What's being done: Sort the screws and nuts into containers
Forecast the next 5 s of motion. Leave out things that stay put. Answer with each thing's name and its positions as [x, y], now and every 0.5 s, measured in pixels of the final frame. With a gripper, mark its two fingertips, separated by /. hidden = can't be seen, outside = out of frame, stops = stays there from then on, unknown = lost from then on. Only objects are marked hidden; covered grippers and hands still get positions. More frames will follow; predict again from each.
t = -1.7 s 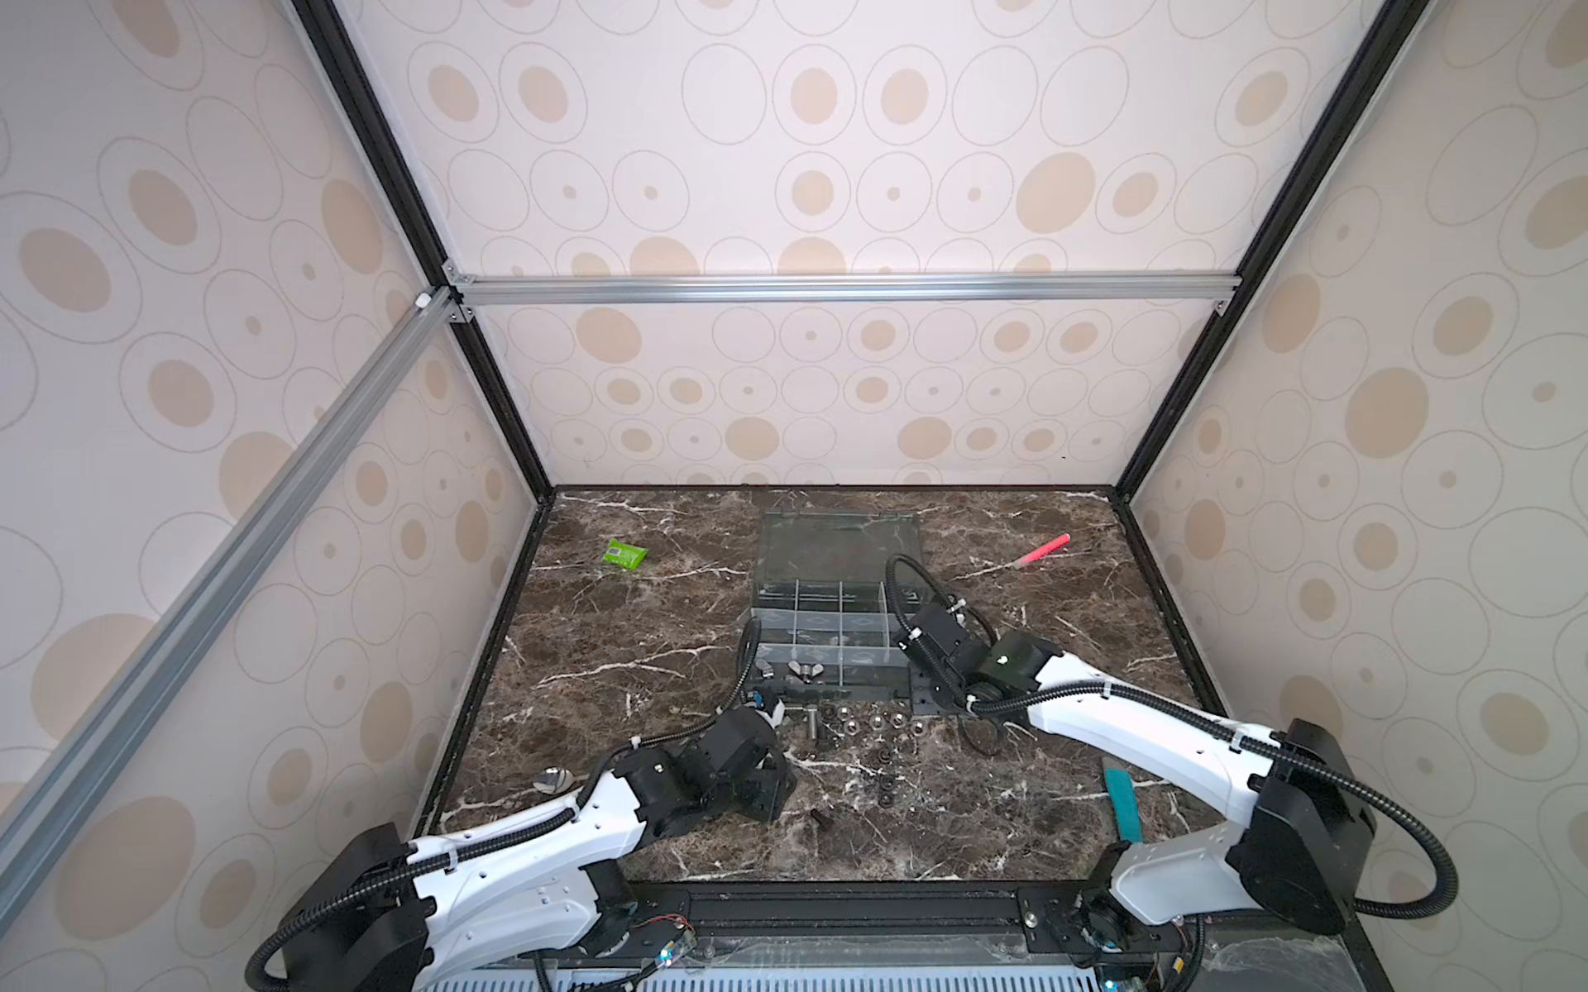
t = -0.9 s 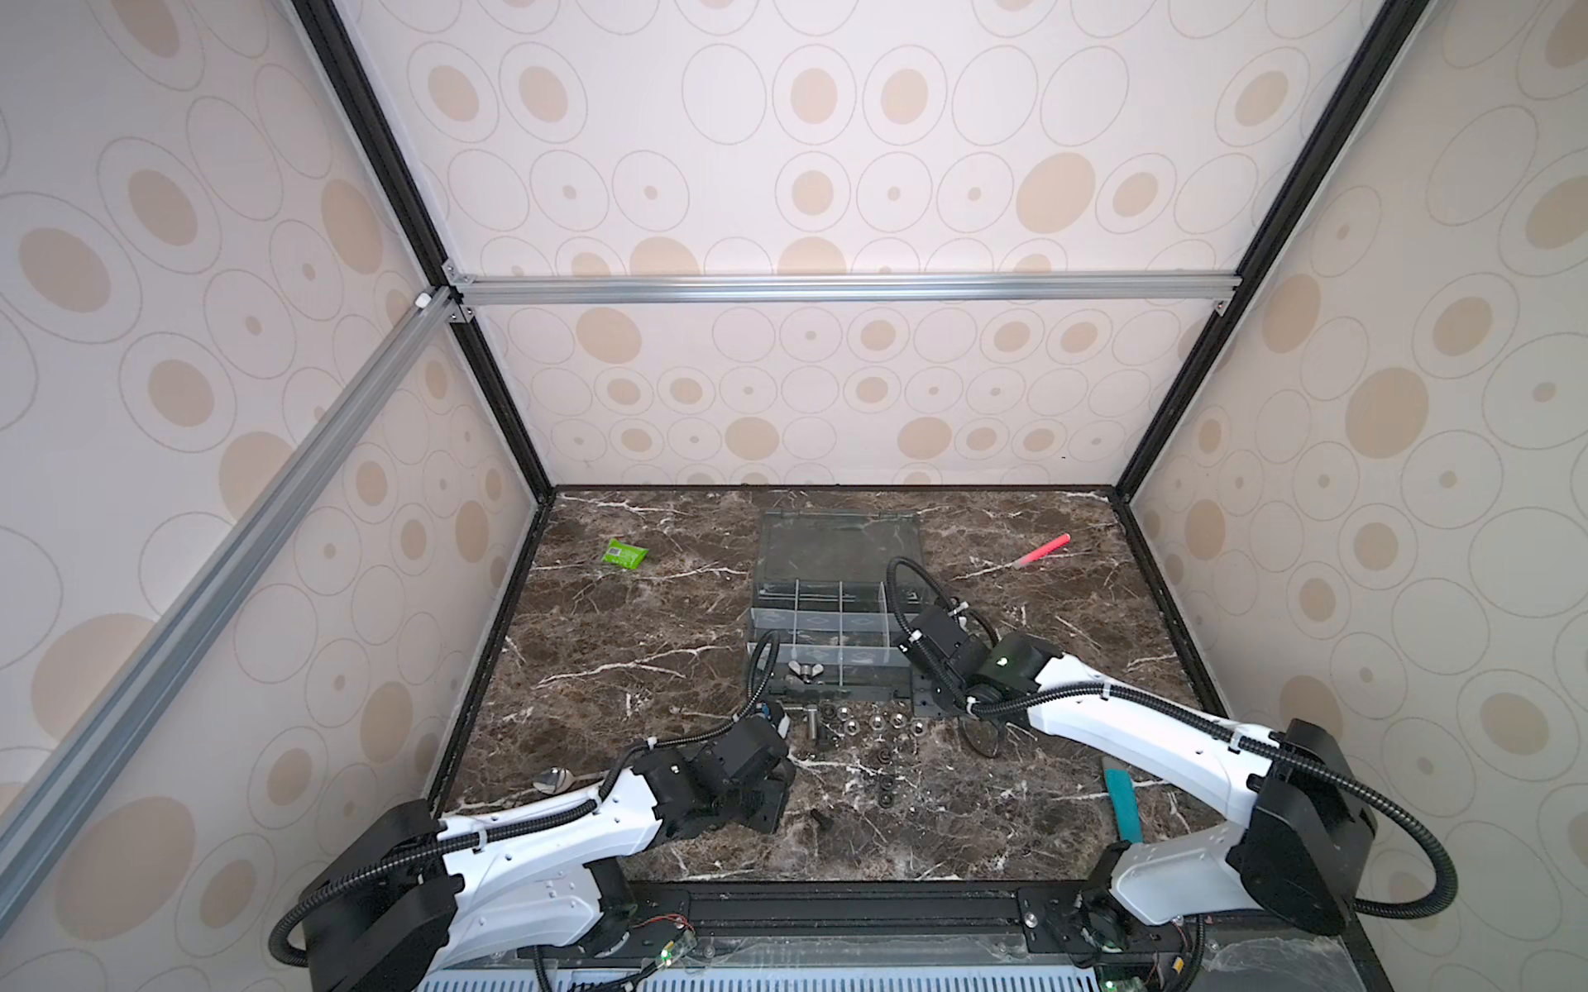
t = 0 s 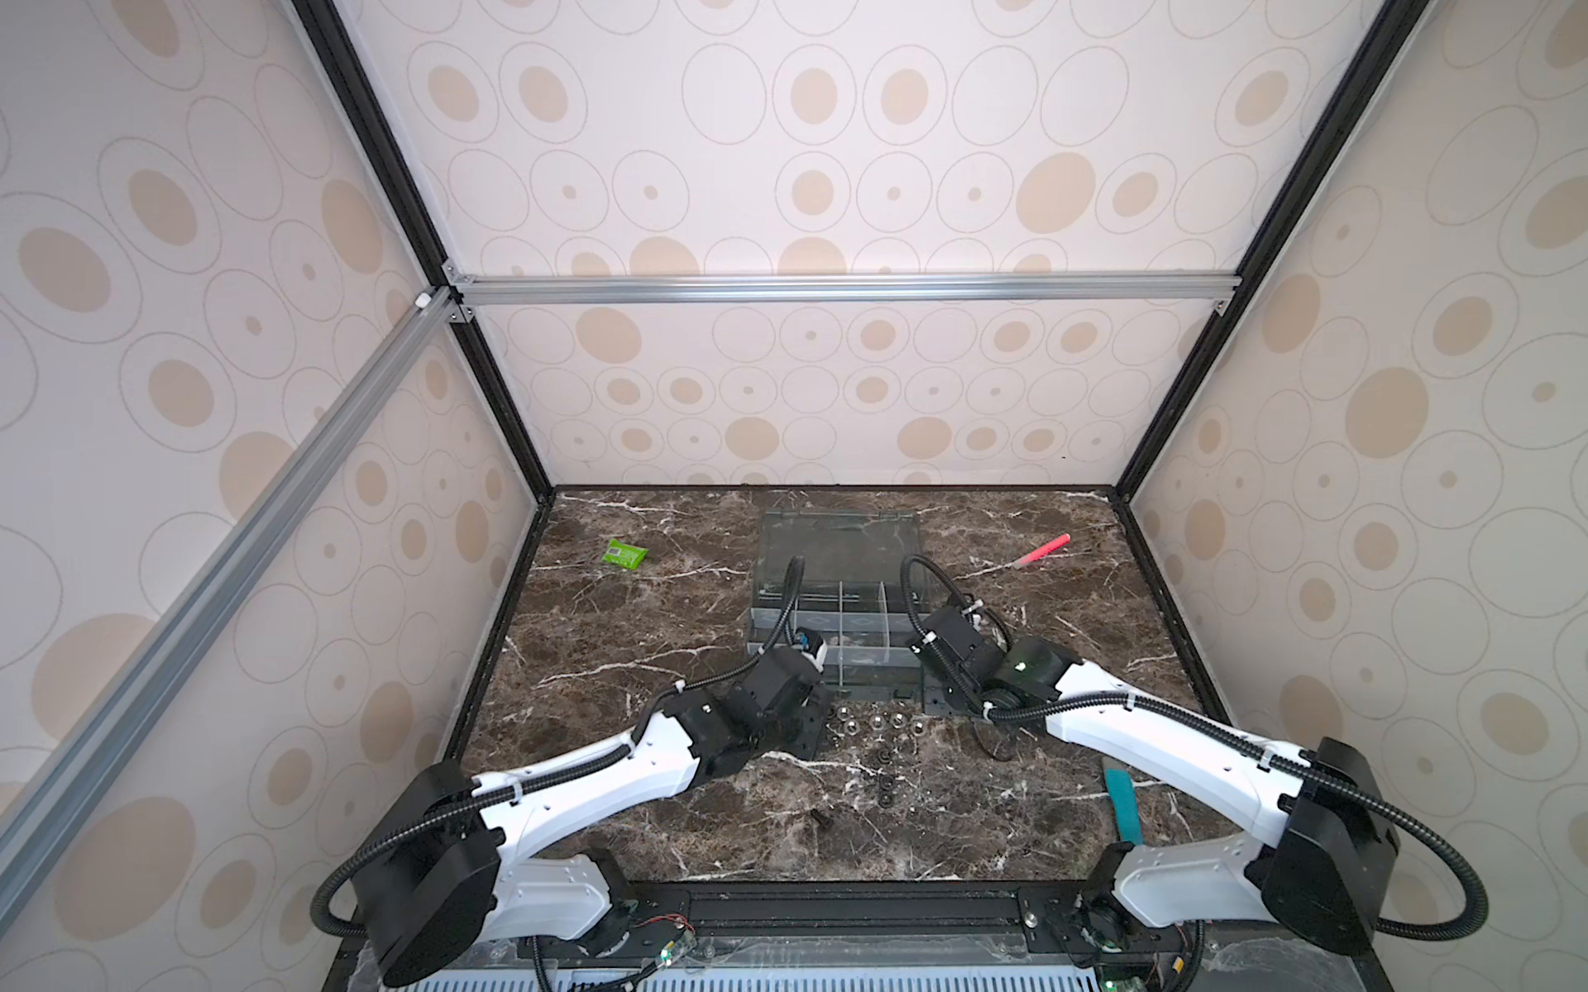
robot's left gripper: [811, 711]/[819, 714] [846, 636]/[854, 639] [851, 635]/[866, 640] [846, 630]/[863, 635] [802, 622]/[822, 626] [767, 631]/[790, 632] [752, 629]/[776, 629] [745, 627]/[769, 626] [743, 639]/[767, 638] stops
robot's right gripper: [929, 684]/[966, 685] [953, 689]/[991, 692] [958, 690]/[997, 693] [952, 691]/[991, 693] [914, 691]/[951, 691] [873, 713]/[909, 710] [848, 710]/[883, 703] [824, 727]/[858, 717] [811, 731]/[845, 721] [809, 741]/[841, 732] [814, 744]/[844, 737]

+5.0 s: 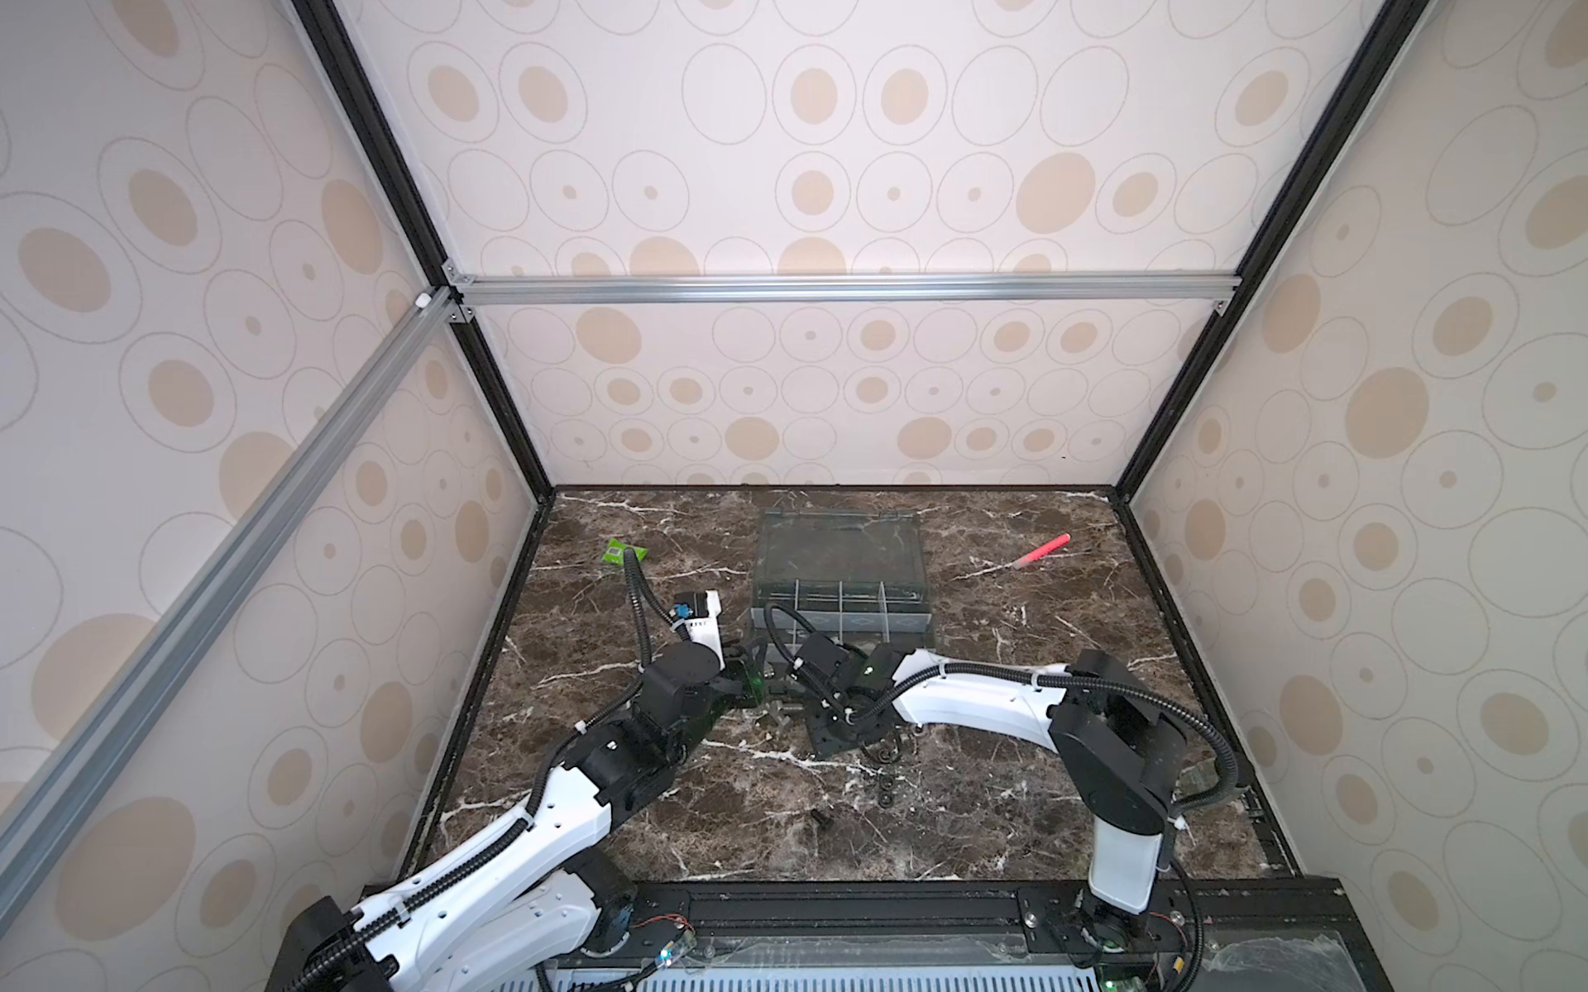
robot's left gripper: [740, 643]/[764, 641] [740, 643]/[764, 641] [739, 644]/[763, 642] [738, 646]/[762, 643] [736, 644]/[759, 642] [745, 658]/[768, 655] [750, 657]/[771, 655] [751, 657]/[773, 655] [757, 666]/[777, 664] [777, 687]/[798, 687] [806, 726]/[830, 733]
robot's right gripper: [814, 745]/[844, 737] [817, 745]/[843, 738] [818, 751]/[838, 745] [821, 749]/[835, 744] [829, 723]/[842, 718] [864, 674]/[878, 672] [858, 669]/[871, 667] [845, 669]/[879, 664] [859, 675]/[894, 672] [878, 682]/[914, 681] [892, 697]/[929, 696]

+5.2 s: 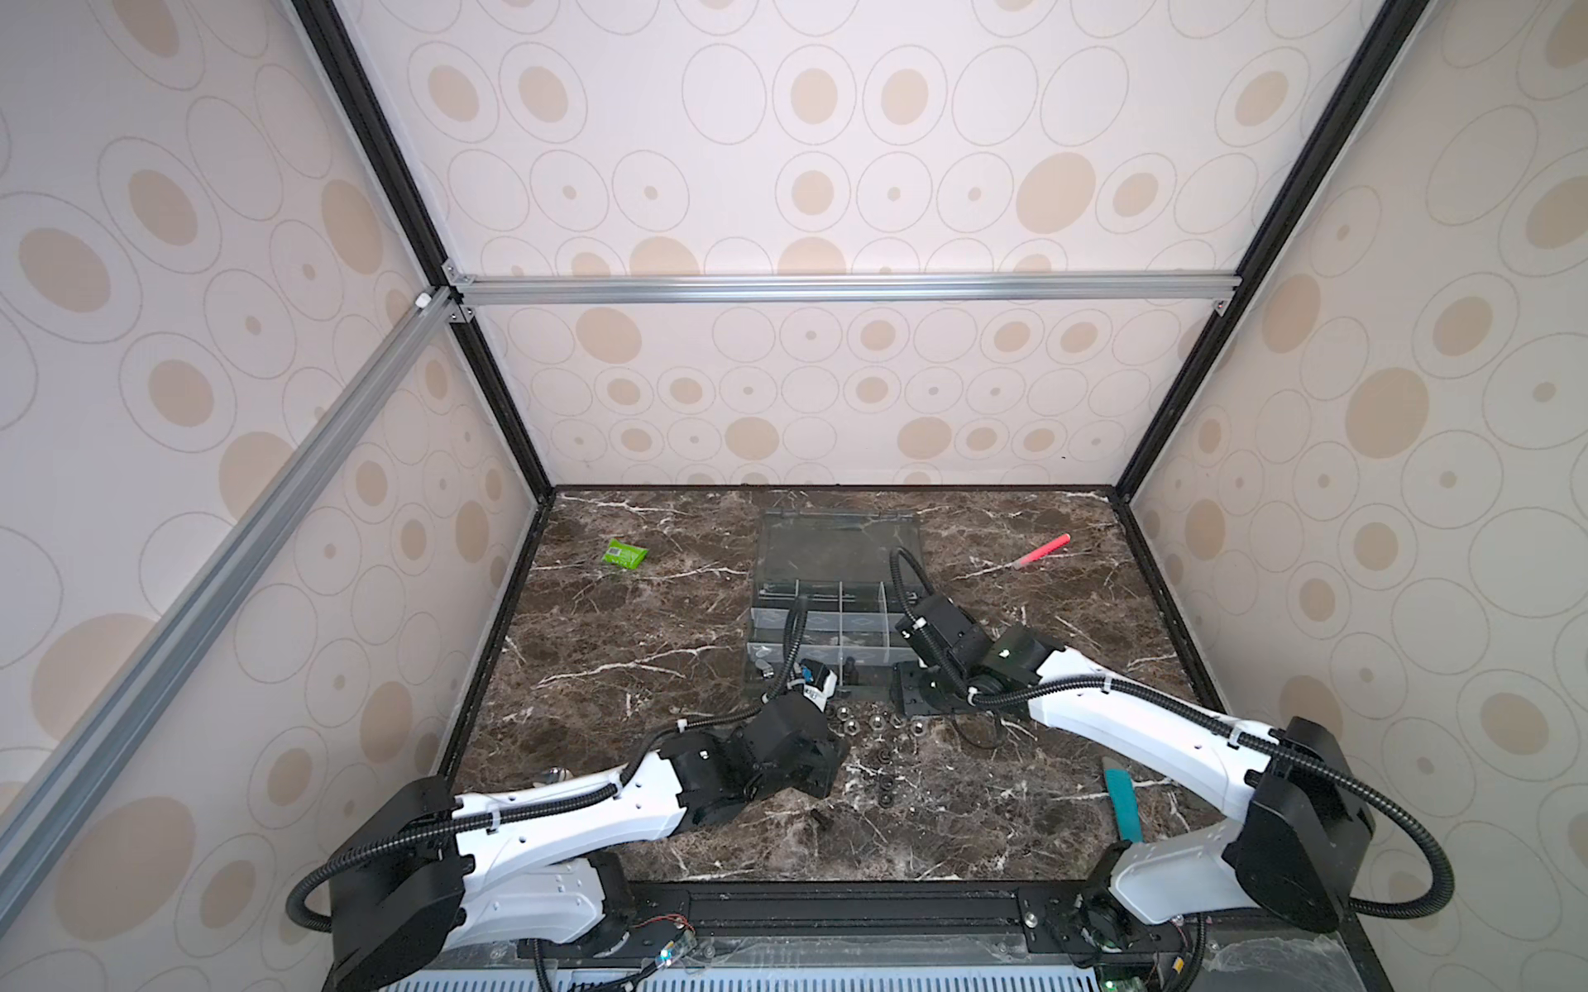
robot's left gripper: [824, 741]/[849, 751] [836, 767]/[859, 780] [818, 786]/[845, 803] [809, 796]/[838, 816] [802, 814]/[830, 835] [808, 809]/[835, 831] [813, 810]/[832, 826] [808, 805]/[825, 820] [828, 674]/[846, 684] [854, 652]/[871, 661] [855, 647]/[879, 659]
robot's right gripper: [893, 694]/[930, 693] [904, 705]/[942, 706] [914, 713]/[952, 715] [921, 711]/[959, 715] [923, 713]/[962, 717] [928, 716]/[967, 722] [929, 719]/[967, 725] [931, 720]/[968, 727] [936, 714]/[974, 721] [944, 715]/[982, 723] [949, 720]/[987, 728]

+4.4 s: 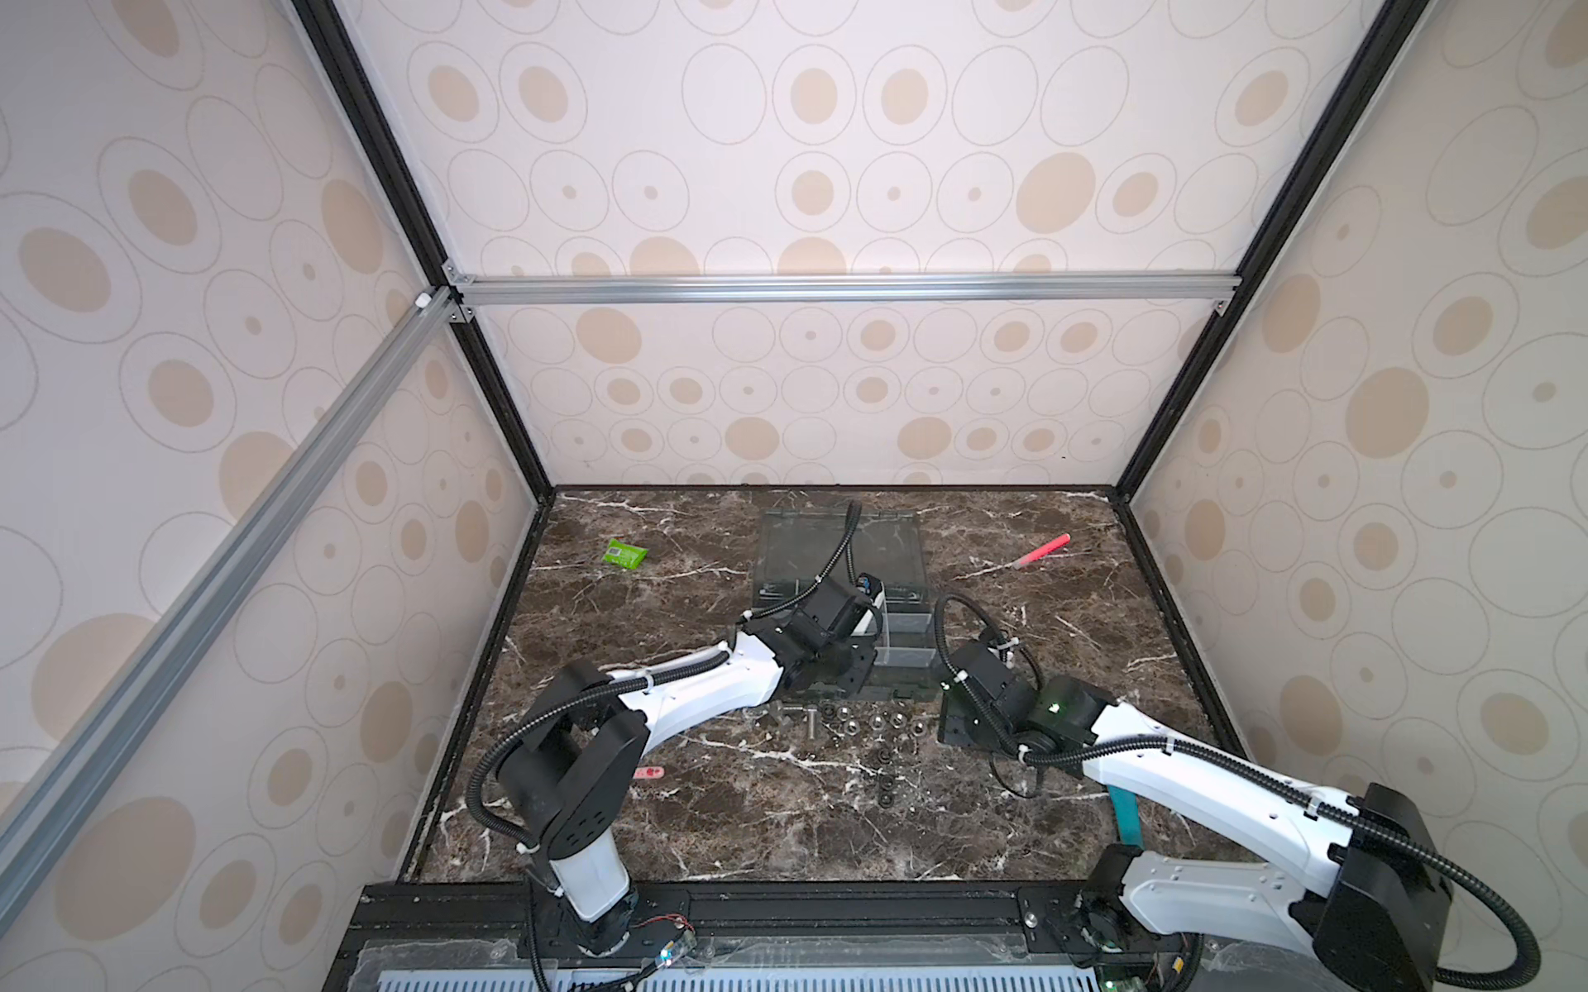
robot's left gripper: [852, 649]/[869, 659] [855, 647]/[879, 659] [845, 640]/[872, 652] [825, 645]/[853, 655] [814, 651]/[843, 658] [797, 654]/[827, 660] [780, 658]/[811, 663] [773, 653]/[805, 658] [759, 665]/[792, 670] [734, 672]/[768, 674] [710, 678]/[746, 676]
robot's right gripper: [944, 715]/[981, 722] [948, 720]/[986, 728] [956, 726]/[994, 735] [933, 719]/[969, 725] [906, 702]/[941, 704] [890, 712]/[925, 713] [875, 710]/[909, 710] [875, 718]/[909, 718] [871, 720]/[906, 720] [835, 722]/[868, 719] [805, 722]/[832, 718]

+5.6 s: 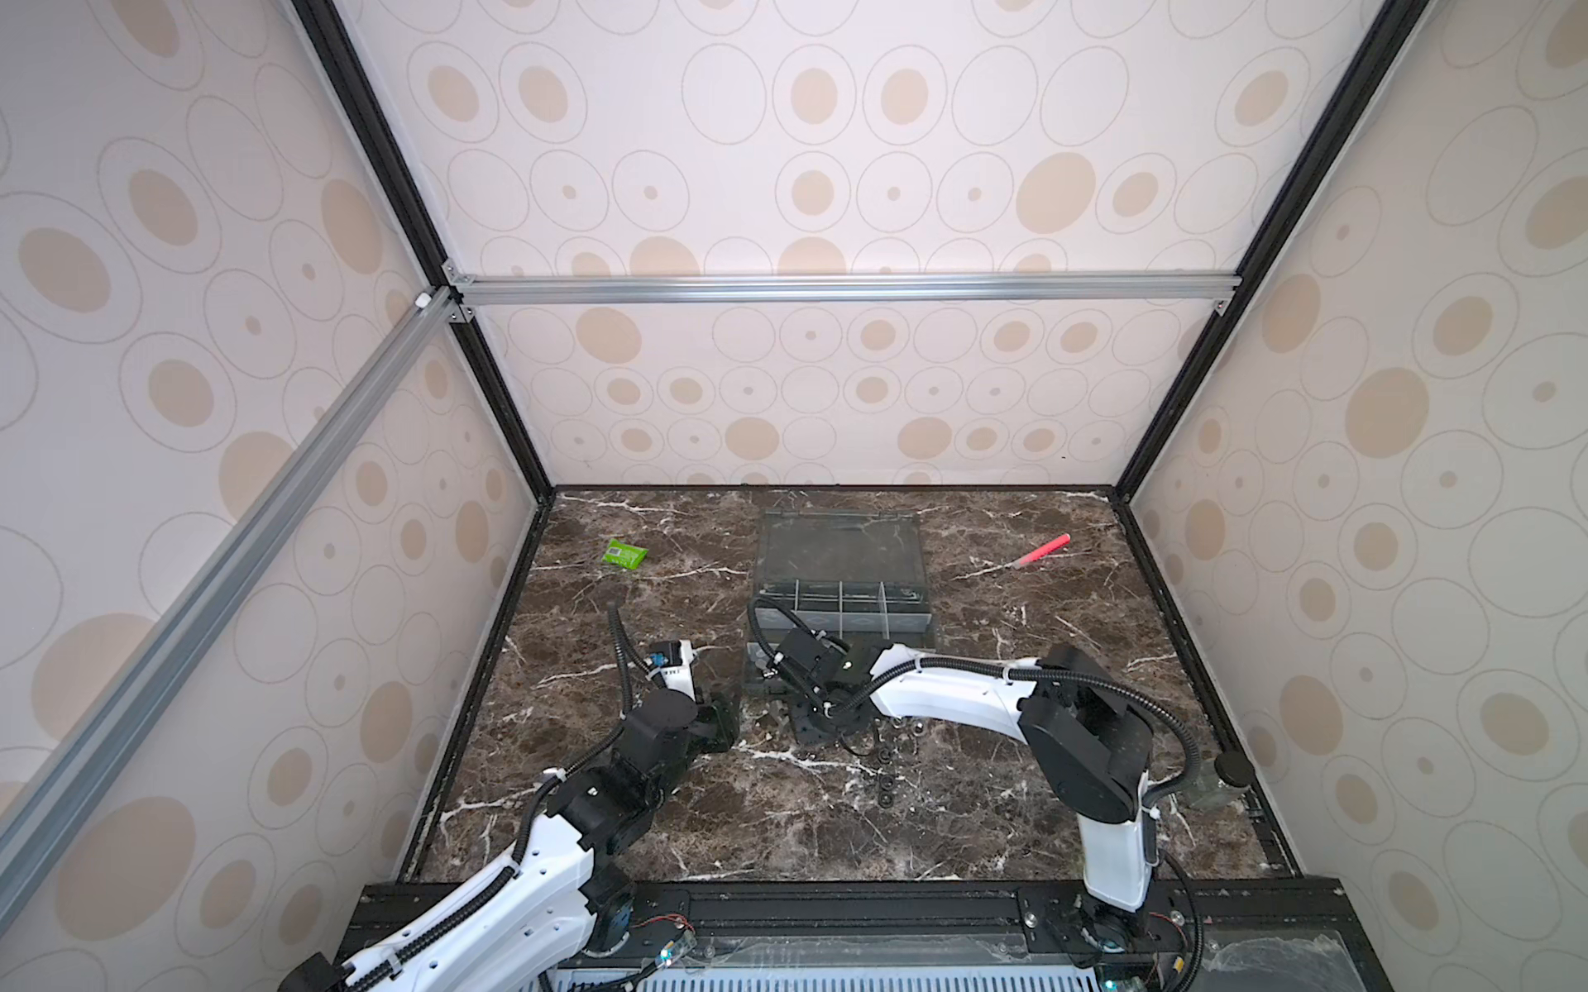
robot's right gripper: [804, 731]/[821, 728] [806, 733]/[819, 730] [805, 733]/[813, 731] [811, 736]/[819, 734] [812, 725]/[820, 723] [786, 668]/[795, 666] [760, 633]/[768, 631] [763, 628]/[777, 624] [757, 627]/[785, 621] [776, 616]/[806, 610] [839, 655]/[871, 650]

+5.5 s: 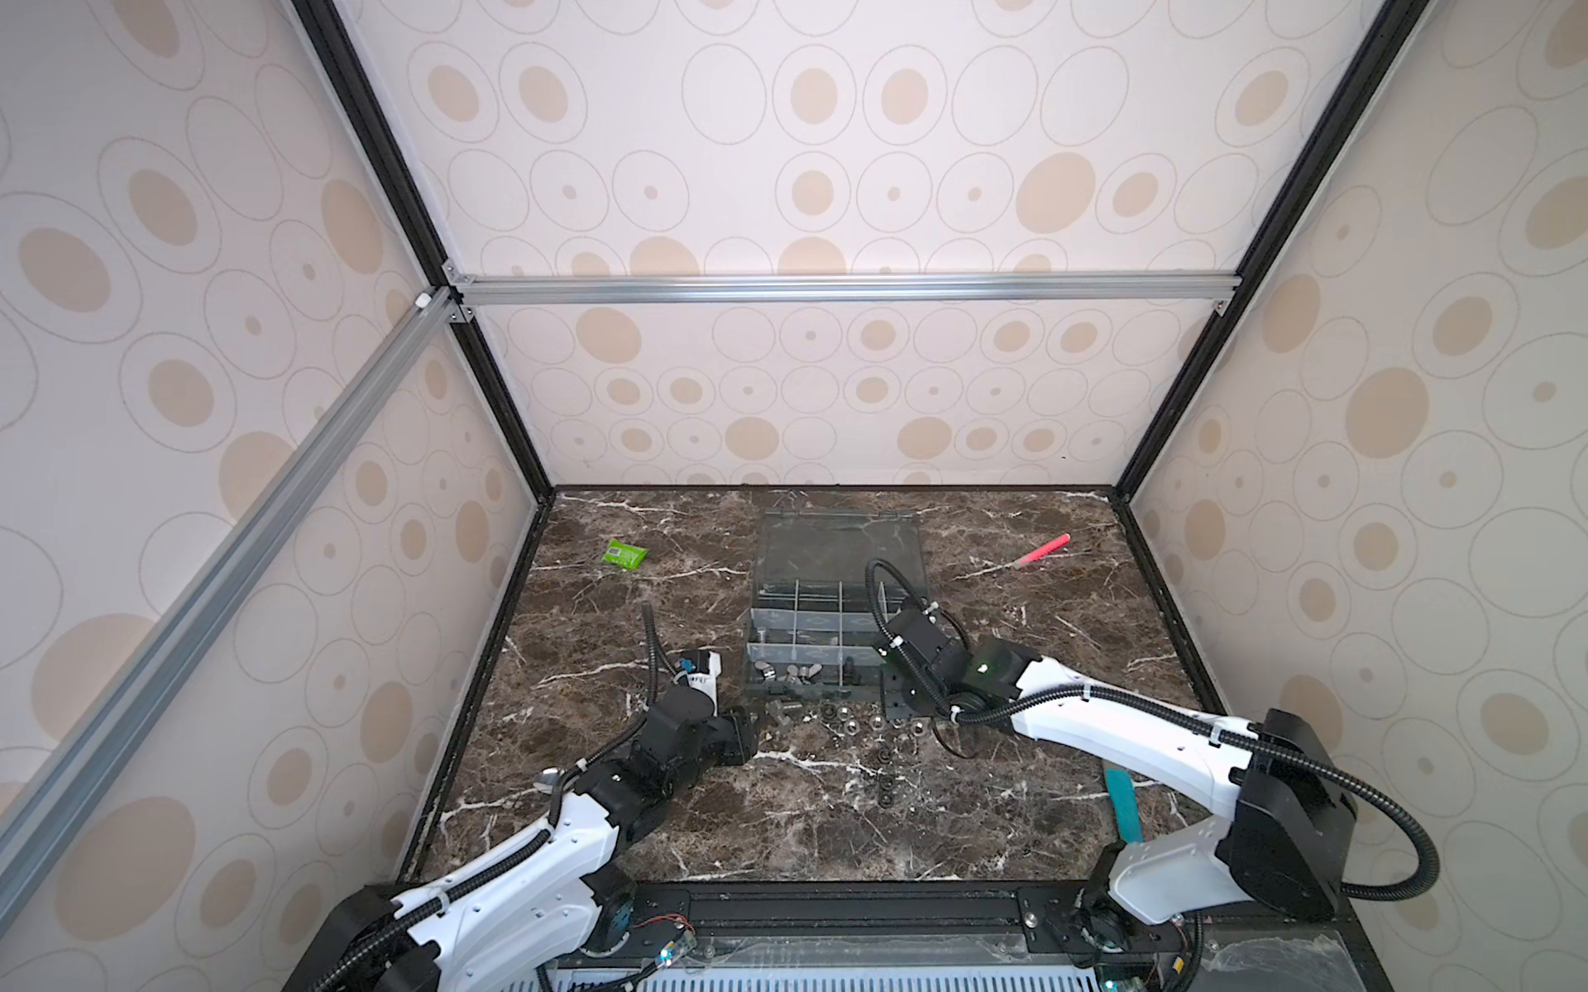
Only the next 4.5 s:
robot's left gripper: [730, 712]/[762, 710] [748, 712]/[780, 712] [764, 707]/[796, 708] [767, 704]/[798, 705] [769, 706]/[798, 708] [773, 707]/[794, 709] [778, 704]/[792, 705] [778, 702]/[790, 703] [774, 712]/[789, 714] [772, 718]/[791, 720]
robot's right gripper: [883, 688]/[916, 687] [887, 689]/[921, 689] [896, 700]/[929, 702] [897, 703]/[930, 706] stops

